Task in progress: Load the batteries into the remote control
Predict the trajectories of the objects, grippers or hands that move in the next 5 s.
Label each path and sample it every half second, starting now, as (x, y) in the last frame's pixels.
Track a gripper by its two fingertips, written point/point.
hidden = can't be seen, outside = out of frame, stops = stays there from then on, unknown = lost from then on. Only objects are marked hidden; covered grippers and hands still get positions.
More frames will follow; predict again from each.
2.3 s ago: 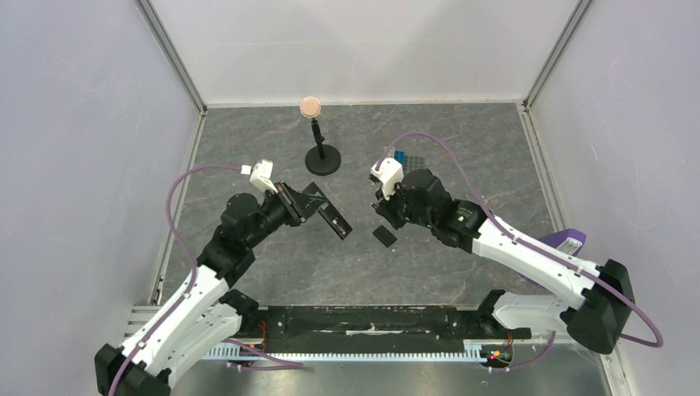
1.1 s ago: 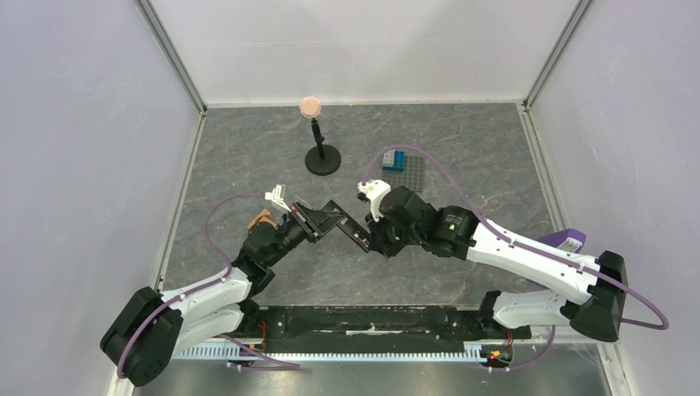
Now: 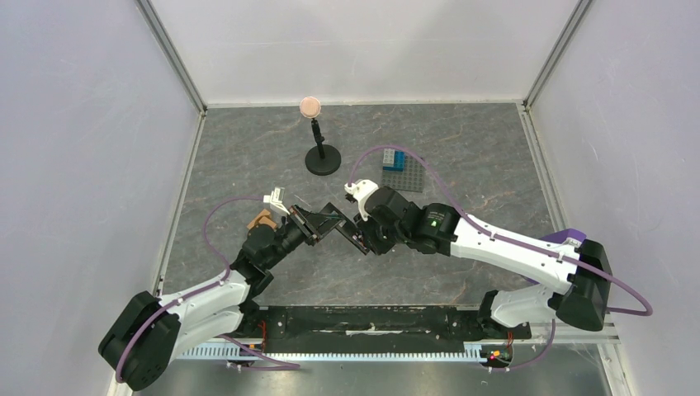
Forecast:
small battery: (360, 240) (360, 240) (360, 234) (359, 228) stops
robot's left gripper: (342, 216)/(342, 215) (340, 216)/(341, 215) (339, 213)/(339, 211) (336, 208)/(335, 206) stops
robot's right gripper: (365, 242)/(368, 240) (361, 236)/(374, 225) (369, 228)/(393, 218) (367, 218)/(383, 213) (367, 220)/(378, 217) (364, 223)/(375, 220) (359, 225)/(377, 219) (366, 222)/(376, 223) (362, 220)/(366, 222) (361, 223)/(362, 224) (360, 222)/(366, 229)

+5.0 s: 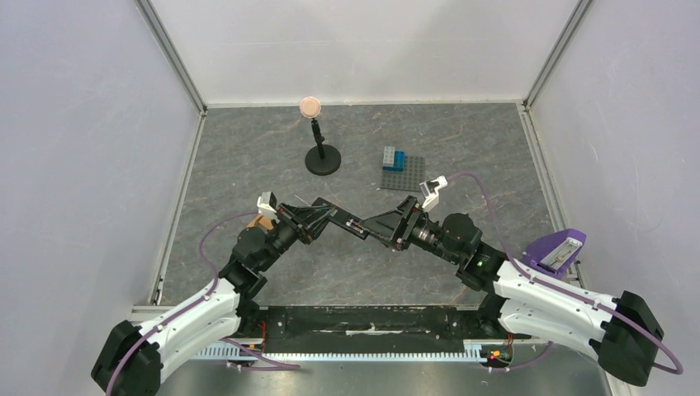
black remote control: (341, 219) (350, 225) (358, 233) (361, 238) (361, 240) (361, 240) (361, 240) (341, 234) (326, 230) stops
small battery: (355, 228) (363, 237) (367, 250) (369, 258) (369, 259) (369, 259) (369, 259) (351, 250) (338, 243) stops
robot's left gripper: (334, 208)/(333, 206) (344, 212)/(344, 210) (358, 220)/(358, 219) (361, 224)/(361, 224) (361, 224)/(362, 224) (361, 225)/(362, 224) (361, 225)/(362, 225) (345, 217)/(346, 216) (317, 220)/(319, 219) stops
robot's right gripper: (360, 222)/(367, 229) (361, 231)/(370, 231) (361, 246)/(365, 239) (365, 260)/(366, 255) (365, 261)/(366, 257) (361, 253)/(363, 248) (360, 253)/(363, 248) (366, 234)/(381, 224) (390, 251)/(414, 238) (387, 248)/(405, 234) (387, 243)/(397, 235)

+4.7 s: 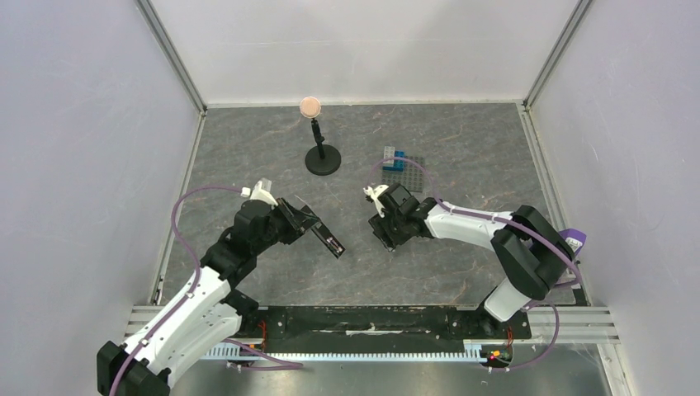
black battery cover: (384, 235) (384, 235) (374, 220) (358, 235) (348, 239) (342, 237) (338, 237) stops
robot's left gripper: (315, 220)/(317, 219) (316, 220)/(318, 219) (321, 216)/(323, 215) (325, 209)/(327, 210) stops
robot's right gripper: (386, 244)/(400, 234) (387, 242)/(396, 236) (378, 232)/(387, 225) (360, 248)/(367, 237) (349, 251)/(358, 240) (344, 247)/(353, 237) (338, 245)/(347, 235) stops

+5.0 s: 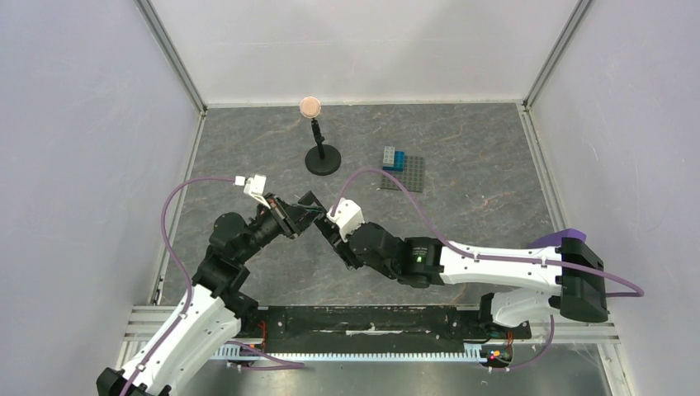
black remote control: (325, 222) (324, 220) (324, 222) (322, 224) (322, 224) (322, 222) (325, 222) (328, 223) (331, 227) (332, 232) (332, 235)
black battery cover: (335, 236) (334, 234) (334, 236) (331, 238) (330, 238) (332, 236) (336, 236) (341, 237) (346, 239) (348, 243) (348, 246)
robot's left gripper: (321, 207)/(323, 208) (320, 204)/(321, 205) (319, 206)/(321, 207) (318, 209)/(320, 209) (317, 208)/(319, 209) (318, 209)/(320, 210) (322, 211)/(323, 211) (322, 210)/(323, 209) (324, 216)/(324, 214) (324, 223)/(325, 220) (325, 228)/(326, 225)
robot's right gripper: (336, 246)/(346, 236) (335, 243)/(346, 232) (335, 244)/(345, 235) (332, 247)/(341, 239) (333, 246)/(339, 241) (340, 242)/(348, 237) (345, 242)/(354, 238) (351, 238)/(360, 237) (352, 227)/(361, 228) (352, 227)/(373, 226) (344, 252)/(360, 231)

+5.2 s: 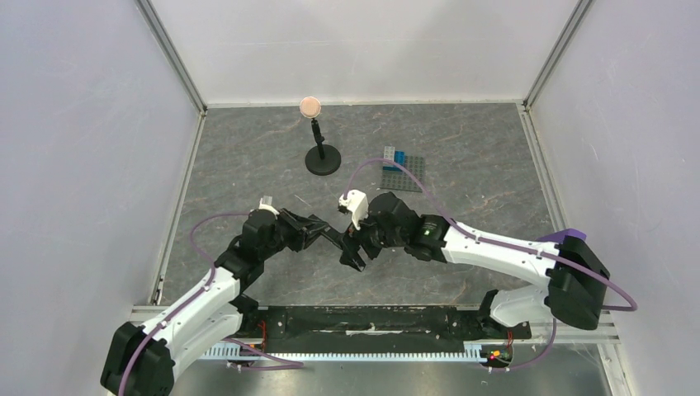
black remote control: (332, 235) (332, 234) (332, 232) (333, 232) (335, 233) (336, 234) (338, 231) (335, 217) (334, 211) stops
black battery cover: (348, 246) (347, 245) (346, 244) (346, 244) (347, 245) (348, 246) (352, 244) (352, 230) (351, 224) (350, 220) (348, 219)
robot's left gripper: (325, 227)/(326, 224) (326, 225)/(327, 223) (326, 223)/(327, 221) (328, 222)/(330, 220) (330, 224)/(331, 223) (331, 224)/(332, 222) (330, 220)/(331, 218) (327, 206)/(327, 204) (327, 197)/(327, 195) stops
robot's right gripper: (341, 259)/(356, 236) (343, 256)/(355, 240) (345, 256)/(354, 244) (345, 256)/(353, 246) (346, 258)/(355, 248) (343, 263)/(358, 243) (347, 228)/(370, 213) (351, 217)/(366, 217) (348, 215)/(356, 218) (343, 213)/(346, 215) (337, 213)/(339, 214)

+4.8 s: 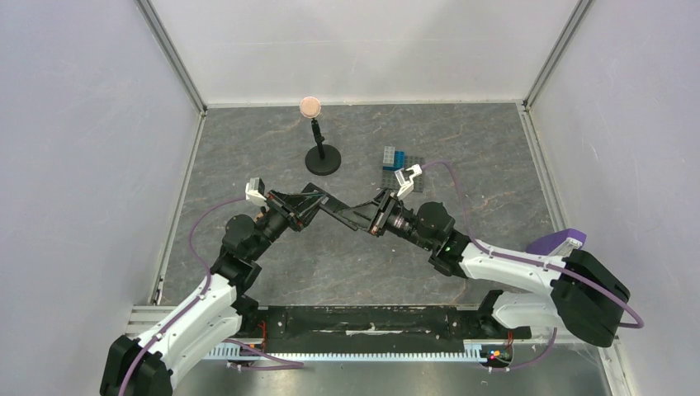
black remote control: (331, 207) (330, 206) (327, 204) (324, 202) (325, 207) (330, 218) (336, 225) (342, 232) (343, 233) (367, 214) hidden
black battery cover: (349, 220) (347, 218) (345, 216) (342, 214) (342, 220) (345, 232) (347, 243) (347, 253) (348, 255) (370, 232) hidden
robot's left gripper: (325, 195)/(325, 193) (324, 194)/(323, 192) (322, 192)/(321, 190) (319, 190)/(318, 188) (318, 191)/(317, 189) (324, 206)/(324, 204) (334, 209)/(334, 208) (345, 219)/(346, 219) (345, 219)/(346, 219) (310, 207)/(323, 202) (294, 220)/(310, 212)
robot's right gripper: (339, 213)/(341, 215) (335, 212)/(337, 213) (332, 209)/(333, 210) (328, 207)/(329, 208) (326, 207)/(327, 209) (337, 210)/(343, 215) (344, 243)/(352, 232) (347, 255)/(350, 243) (345, 250)/(345, 249) (369, 227)/(371, 226) (451, 224)/(454, 223)

